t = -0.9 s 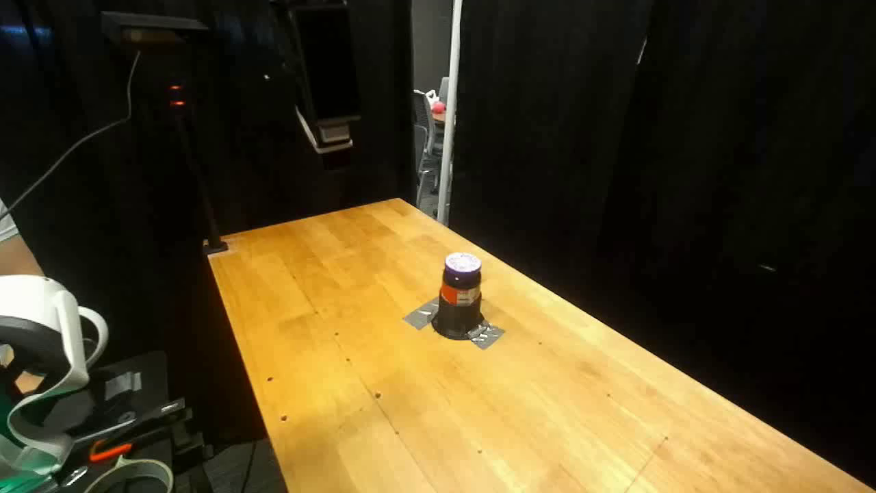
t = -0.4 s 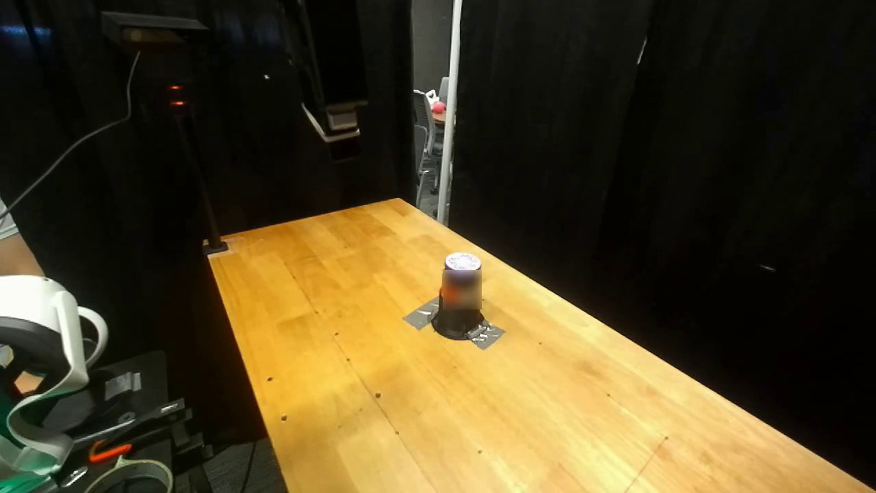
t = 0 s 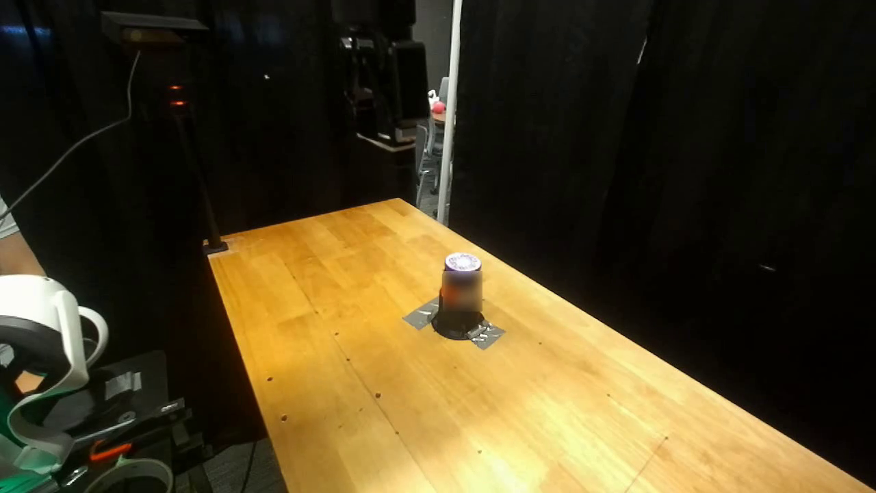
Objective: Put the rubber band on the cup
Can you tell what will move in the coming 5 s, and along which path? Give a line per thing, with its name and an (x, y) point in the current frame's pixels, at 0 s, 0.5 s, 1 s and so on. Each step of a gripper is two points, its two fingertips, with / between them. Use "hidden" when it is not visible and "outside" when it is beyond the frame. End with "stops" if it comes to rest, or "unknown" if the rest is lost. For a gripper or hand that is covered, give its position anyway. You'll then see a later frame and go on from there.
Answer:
rubber band: (386, 141) (443, 188) (476, 226) (471, 246) (470, 261) (474, 265) (473, 272) (468, 276) (464, 277) stops
gripper: (405, 166)/(372, 144) (487, 206)/(450, 185) (496, 245)/(463, 222) (488, 267)/(458, 242) (483, 279)/(455, 253) (485, 282)/(457, 256) (489, 286)/(462, 260) (481, 291)/(453, 264) (473, 290)/(448, 261) (454, 300)/(431, 267) (450, 298)/(435, 277)

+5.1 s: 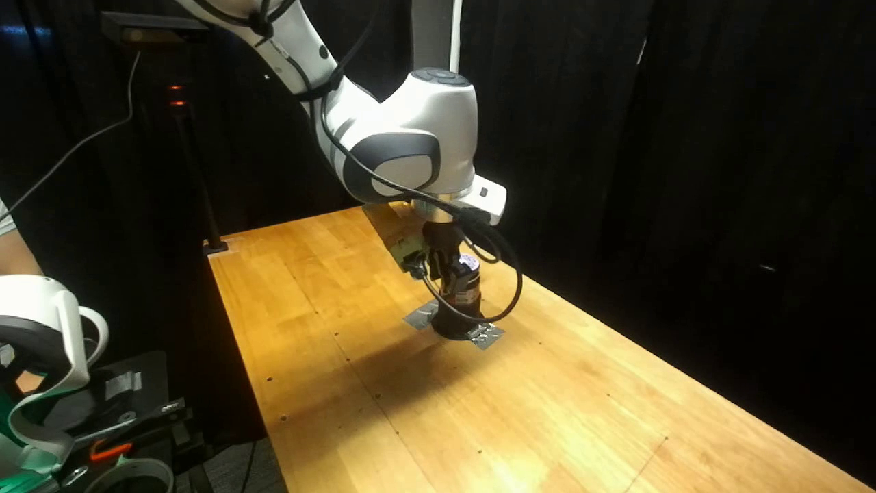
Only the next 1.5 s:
gripper: (448, 297)/(435, 278) (433, 274)/(433, 274) (430, 243)/(430, 242) (431, 262)/(431, 261)

